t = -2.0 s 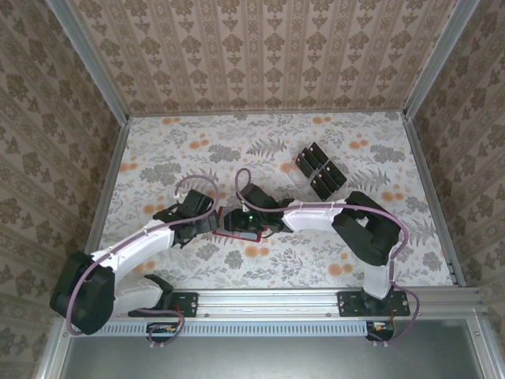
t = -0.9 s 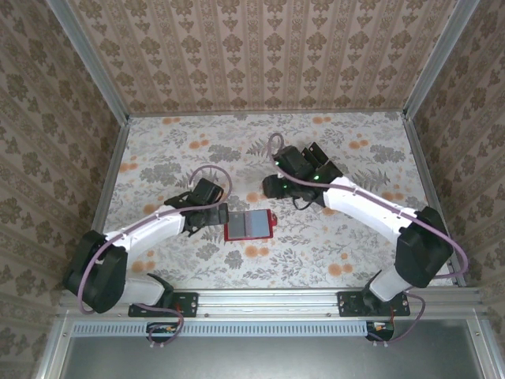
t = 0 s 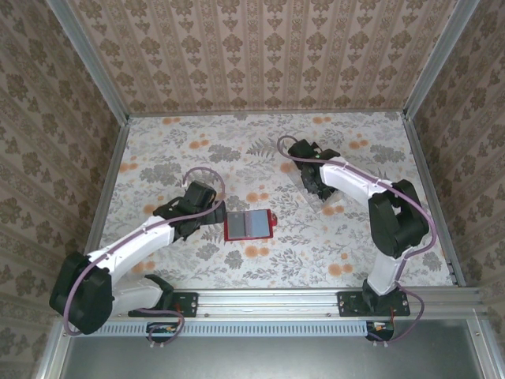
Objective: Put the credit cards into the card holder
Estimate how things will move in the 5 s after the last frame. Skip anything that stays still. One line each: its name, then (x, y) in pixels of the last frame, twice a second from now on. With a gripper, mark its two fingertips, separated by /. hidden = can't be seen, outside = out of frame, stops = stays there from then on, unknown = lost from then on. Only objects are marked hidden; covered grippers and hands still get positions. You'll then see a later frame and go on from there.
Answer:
black credit card: (320, 188) (320, 188) (320, 187) (320, 186) (320, 184) (313, 176) (283, 190) (265, 213) (260, 217) (256, 218) (249, 219)
robot's left gripper: (190, 211)/(218, 209) (191, 212)/(219, 209) (193, 212)/(221, 210) (193, 213)/(221, 211) (193, 212)/(221, 211) (193, 212)/(221, 210) (198, 211)/(225, 211) (209, 220)/(236, 224) (207, 223)/(234, 226) (201, 226)/(229, 228) (201, 228)/(228, 228)
robot's right gripper: (320, 184)/(329, 181) (320, 184)/(324, 183) (318, 184)/(319, 183) (318, 184)/(318, 184) (316, 184)/(317, 184) (316, 175)/(317, 175) (290, 181)/(291, 181) (267, 212)/(268, 212) (264, 214)/(264, 215) (261, 216)/(261, 216) (254, 216)/(254, 216)

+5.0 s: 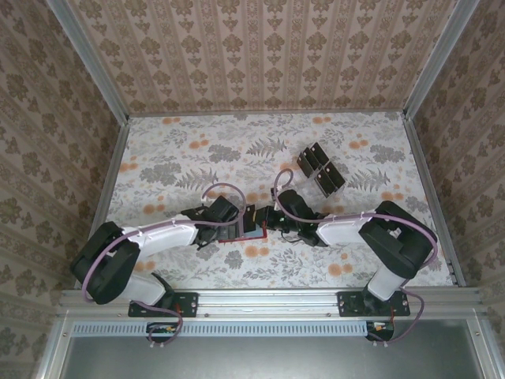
black credit card: (249, 219) (248, 220) (246, 221) (245, 222) (246, 223) (246, 224) (245, 224) (245, 224) (243, 225) (238, 225) (236, 225)
robot's left gripper: (201, 228)/(228, 228) (200, 228)/(228, 228) (200, 228)/(228, 228) (200, 229)/(228, 228) (200, 229)/(228, 228) (200, 229)/(228, 228) (201, 228)/(228, 228) (201, 229)/(228, 228) (201, 229)/(228, 228) (201, 228)/(228, 228) (189, 224)/(217, 220)
robot's right gripper: (254, 216)/(255, 216) (252, 217)/(253, 217) (250, 218)/(251, 218) (251, 220)/(251, 220) (252, 222)/(253, 223) (253, 223)/(253, 223) (251, 222)/(252, 222) (251, 221)/(251, 222) (249, 223)/(249, 223) (242, 223)/(243, 223) (235, 220)/(242, 222)

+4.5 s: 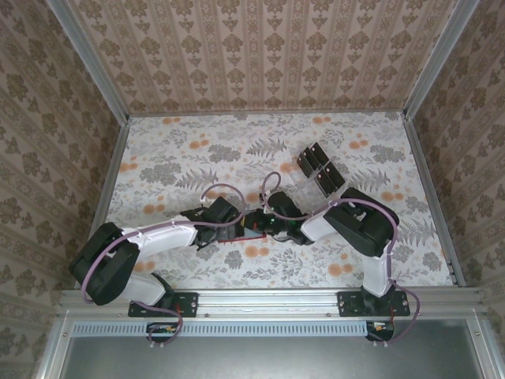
red card holder: (241, 226) (241, 226) (240, 226) (239, 226) (238, 225) (237, 225) (239, 225) (250, 226) stops
black credit card: (238, 225) (236, 225) (235, 225) (234, 225) (230, 225) (227, 225) (228, 225) (239, 226) stops
robot's left gripper: (201, 228)/(228, 228) (189, 223)/(217, 220) (182, 227)/(209, 222) (181, 232)/(208, 228) (183, 233)/(211, 229) (184, 233)/(211, 229) (183, 233)/(210, 229) (183, 226)/(211, 221) (186, 226)/(214, 223) (192, 227)/(219, 225) (192, 225)/(219, 224)
robot's right gripper: (242, 223)/(243, 223) (235, 220)/(242, 222) (244, 219)/(250, 219) (244, 222)/(246, 222) (239, 222)/(241, 222) (234, 222)/(236, 222) (237, 223)/(245, 222) (248, 224)/(255, 224) (249, 221)/(250, 221) (248, 225)/(249, 225) (246, 219)/(253, 218)

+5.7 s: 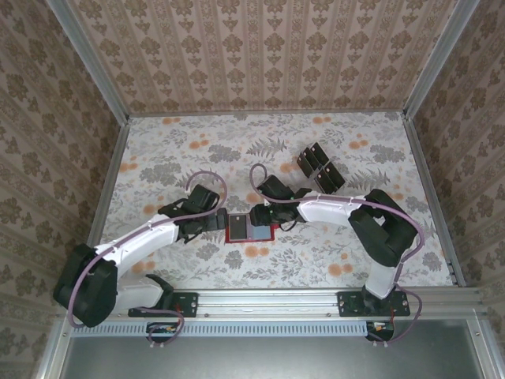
robot's left gripper: (193, 221)/(220, 218) (194, 222)/(222, 219) (201, 222)/(228, 220) (215, 227)/(241, 229) (224, 224)/(251, 227) stops
robot's right gripper: (254, 219)/(266, 217) (253, 220)/(267, 218) (243, 218)/(256, 218) (242, 217)/(254, 218) (241, 216)/(254, 218) (241, 216)/(254, 218) (252, 214)/(265, 217) (253, 218)/(266, 221) (248, 217)/(260, 219) stops

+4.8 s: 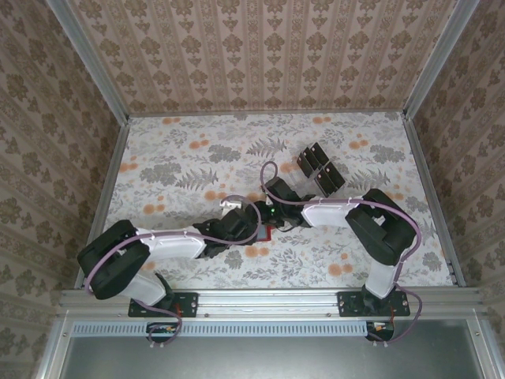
robot's left gripper: (224, 225)/(250, 228) (224, 225)/(250, 227) (224, 226)/(249, 227) (224, 225)/(249, 227) (222, 225)/(248, 227) (203, 223)/(231, 221) (182, 228)/(210, 221) (183, 227)/(210, 220) (194, 227)/(221, 223) (198, 218)/(225, 215) (196, 219)/(223, 216)
robot's right gripper: (247, 217)/(259, 219) (247, 216)/(260, 219) (248, 217)/(261, 220) (248, 217)/(261, 220) (245, 216)/(257, 219) (238, 217)/(250, 220) (218, 222)/(231, 224) (219, 219)/(233, 220) (278, 180)/(293, 181) (304, 171)/(313, 169) (305, 162)/(313, 160)

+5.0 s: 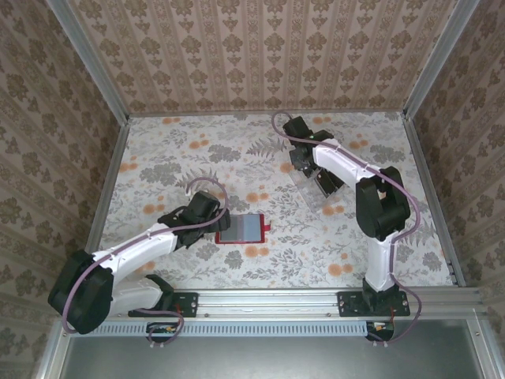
black credit card: (305, 165) (305, 165) (305, 165) (305, 164) (305, 161) (304, 158) (302, 156) (278, 178) (258, 214) (255, 219) (251, 224)
robot's left gripper: (195, 219)/(223, 216) (195, 219)/(223, 216) (195, 219)/(223, 216) (195, 219)/(223, 216) (195, 219)/(223, 216) (195, 219)/(223, 216) (195, 219)/(223, 216) (195, 218)/(222, 215) (194, 223)/(221, 221) (198, 230)/(225, 231) (194, 232)/(222, 232)
robot's right gripper: (305, 162)/(313, 160) (303, 162)/(310, 160) (302, 163)/(307, 161) (304, 162)/(306, 162) (304, 161)/(306, 161) (304, 160)/(305, 160) (303, 148)/(304, 148) (283, 169)/(284, 169) (262, 217)/(262, 217) (260, 217)/(260, 217) (257, 220)/(257, 221)

